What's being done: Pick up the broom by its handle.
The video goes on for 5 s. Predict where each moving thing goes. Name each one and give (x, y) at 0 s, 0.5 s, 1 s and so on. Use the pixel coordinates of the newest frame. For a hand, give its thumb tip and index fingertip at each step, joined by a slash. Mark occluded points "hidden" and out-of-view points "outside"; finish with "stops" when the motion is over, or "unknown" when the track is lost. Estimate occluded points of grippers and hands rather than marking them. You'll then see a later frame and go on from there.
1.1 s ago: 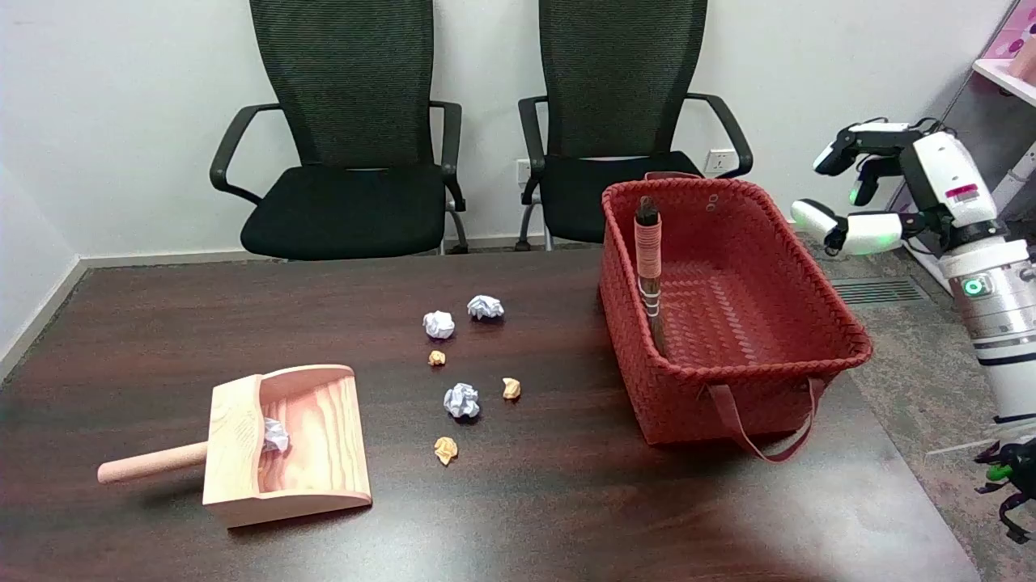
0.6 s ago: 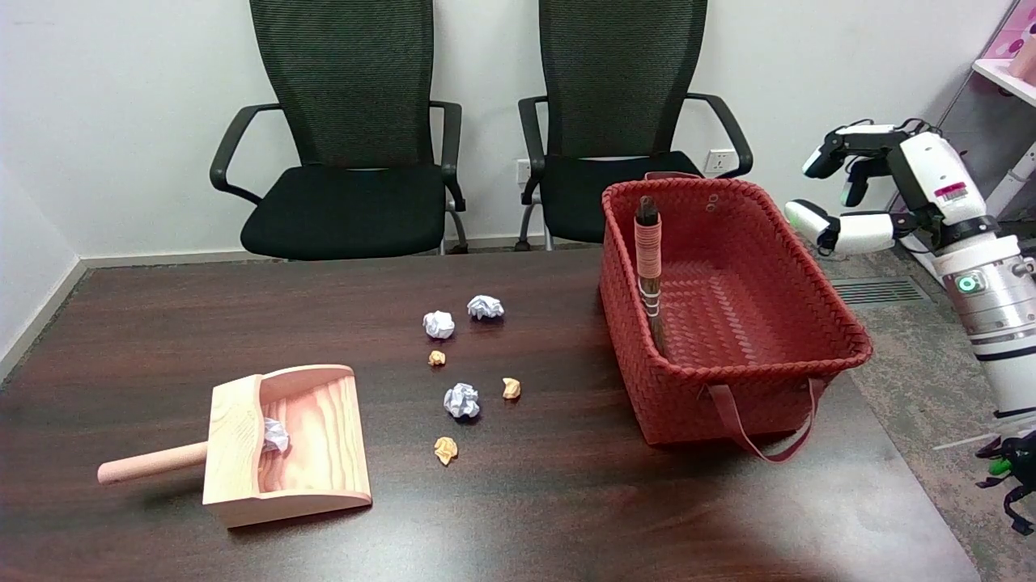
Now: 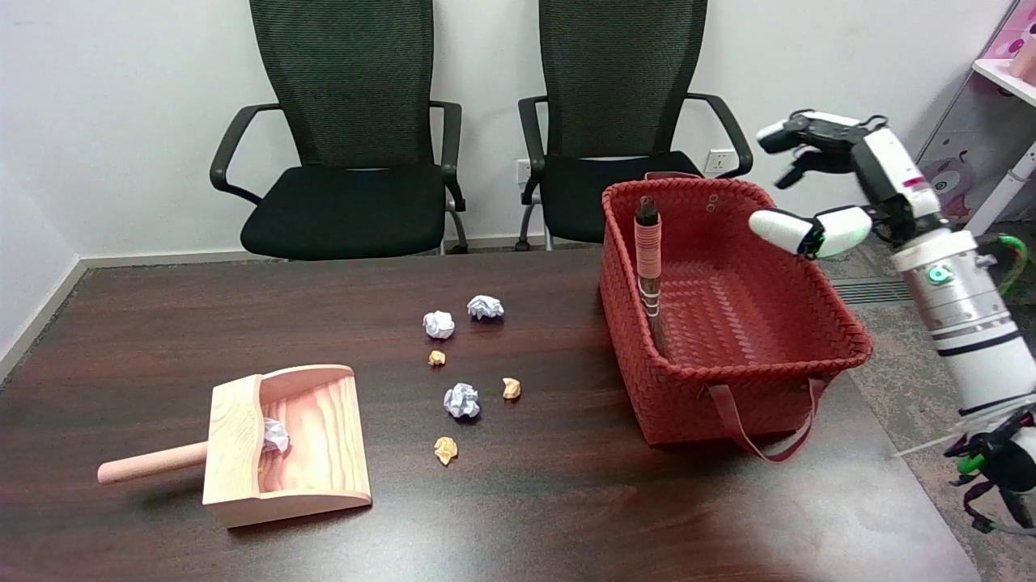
small straw broom with pink handle: (652, 296) (652, 296) (652, 296) (652, 296) (652, 296) (652, 296) (652, 296) (656, 298) (667, 302) (677, 306) (689, 292)
white and black robot hand: (753, 220)/(761, 142) (728, 220)/(715, 124) (724, 218)/(685, 140) (699, 219)/(666, 157) (657, 221)/(648, 166) (629, 236)/(632, 172) (603, 253)/(618, 178) (589, 262)/(611, 188) (591, 257)/(618, 205) (594, 252)/(624, 222) (609, 221)/(639, 210)

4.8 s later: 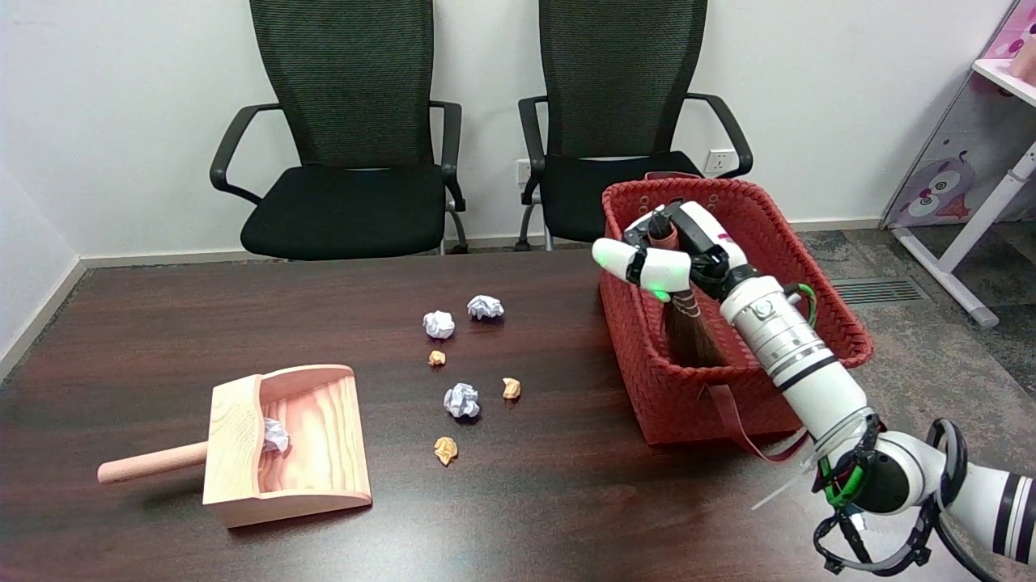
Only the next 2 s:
small straw broom with pink handle: (683, 309) (697, 267) (707, 217) (678, 152) (622, 118)
white and black robot hand: (596, 249)/(628, 233) (629, 178)/(656, 175) (667, 95)/(686, 112) (676, 14)/(680, 34) (627, 0)/(622, 4)

